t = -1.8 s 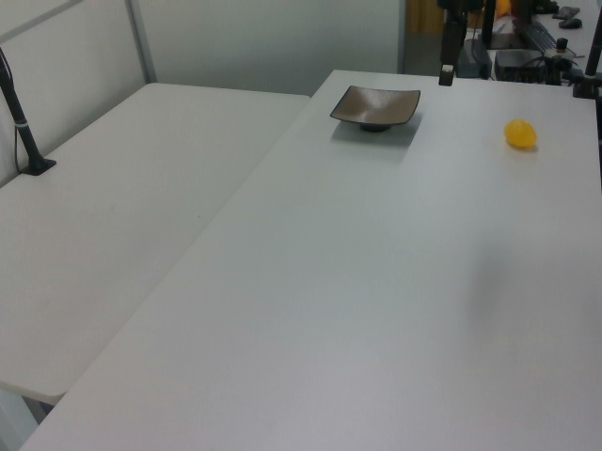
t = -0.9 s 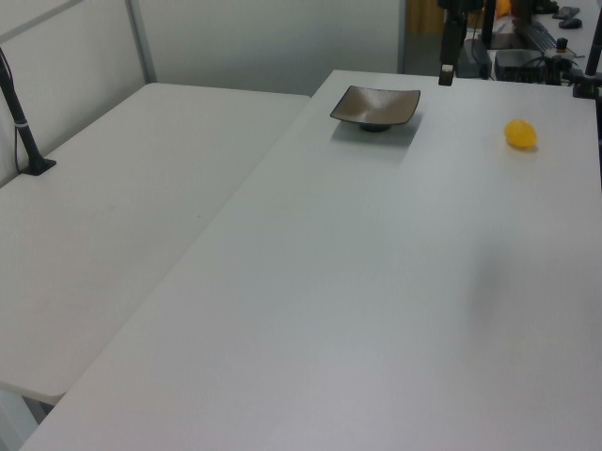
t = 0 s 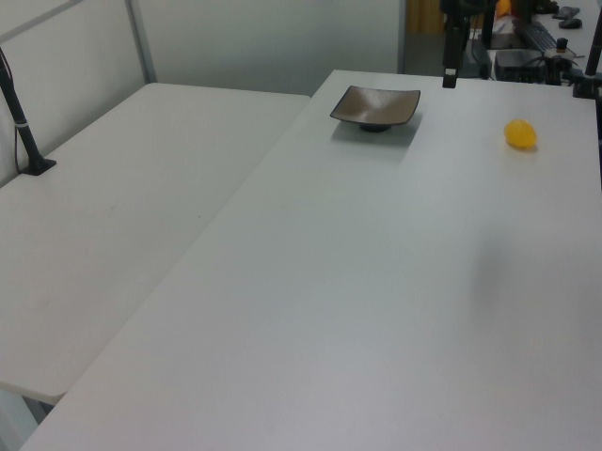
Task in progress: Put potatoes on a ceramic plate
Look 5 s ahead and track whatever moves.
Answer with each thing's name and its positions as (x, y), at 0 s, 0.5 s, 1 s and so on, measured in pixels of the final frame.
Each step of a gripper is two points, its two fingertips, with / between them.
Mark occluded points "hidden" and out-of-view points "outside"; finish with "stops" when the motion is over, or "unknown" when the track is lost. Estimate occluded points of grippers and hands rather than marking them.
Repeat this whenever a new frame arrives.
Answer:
gripper: (455, 69)/(449, 87) (466, 56)/(457, 73) (481, 40)/(474, 57) (505, 30)/(496, 46) (521, 46)/(508, 61) (528, 69)/(512, 84) (528, 98)/(508, 112) (531, 113)/(510, 128) (529, 127)/(509, 142) (529, 132)/(509, 147) (523, 133)/(510, 143)

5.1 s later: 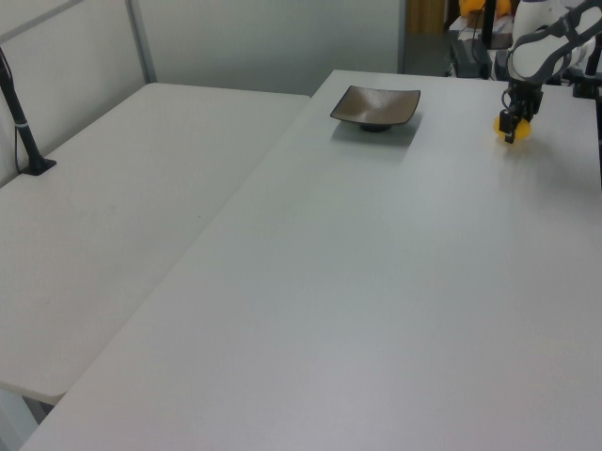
yellow potato: (512, 128) (494, 97) (469, 71) (444, 57) (417, 65) (394, 74) (383, 85) (378, 94) (378, 101) (378, 107) (378, 107)
gripper: (522, 132)/(509, 142) (507, 104)/(495, 114) (478, 65)/(466, 73) (454, 67)/(446, 77) (423, 71)/(415, 81) (399, 79)/(391, 91) (387, 90)/(377, 102) (381, 99)/(372, 111) (385, 96)/(371, 114) (383, 79)/(368, 98) (392, 46)/(377, 64)

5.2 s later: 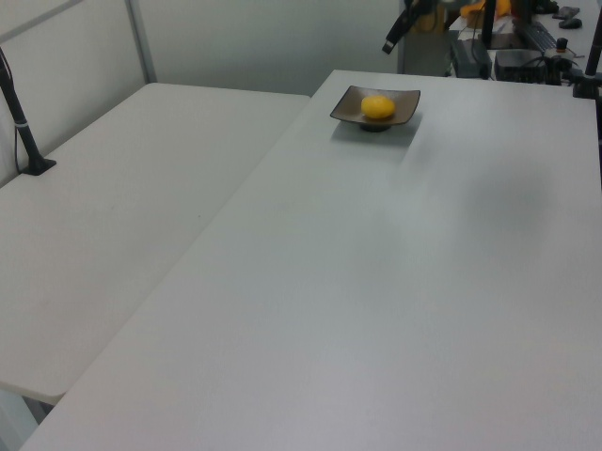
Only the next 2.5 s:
gripper: (402, 34)/(387, 51) (445, 13)/(426, 22) (483, 20)/(468, 29) (477, 52)/(467, 64) (455, 72)/(451, 87) (446, 69)/(442, 84)

